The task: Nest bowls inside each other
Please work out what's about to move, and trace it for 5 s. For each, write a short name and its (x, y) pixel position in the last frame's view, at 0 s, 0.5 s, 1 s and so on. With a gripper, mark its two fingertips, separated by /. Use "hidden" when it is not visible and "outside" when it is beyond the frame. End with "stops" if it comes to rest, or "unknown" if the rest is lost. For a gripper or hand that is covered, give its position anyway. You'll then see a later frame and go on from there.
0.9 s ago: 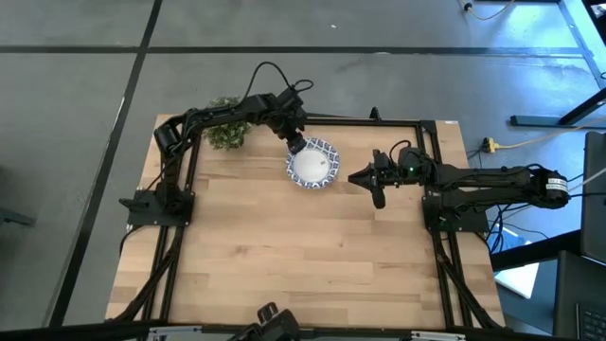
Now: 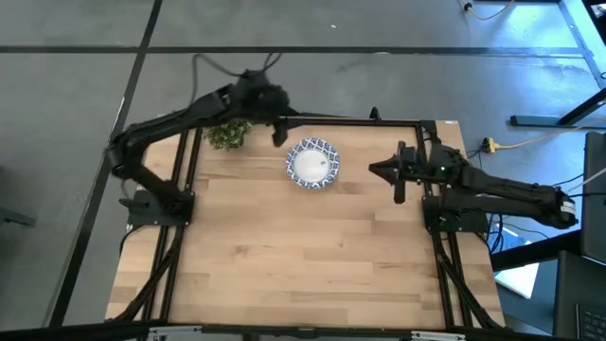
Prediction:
robot's left gripper: (299, 115)/(301, 123) (260, 138)/(262, 147) (249, 157)/(251, 165) (248, 162)/(250, 170) (243, 152)/(246, 160) (239, 148)/(244, 155) stops
robot's right gripper: (368, 169)/(368, 167) (377, 170)/(377, 168) (372, 175)/(372, 173) (373, 172)/(374, 171) (380, 155)/(381, 153) (383, 150)/(385, 149) (380, 155)/(381, 153) stops

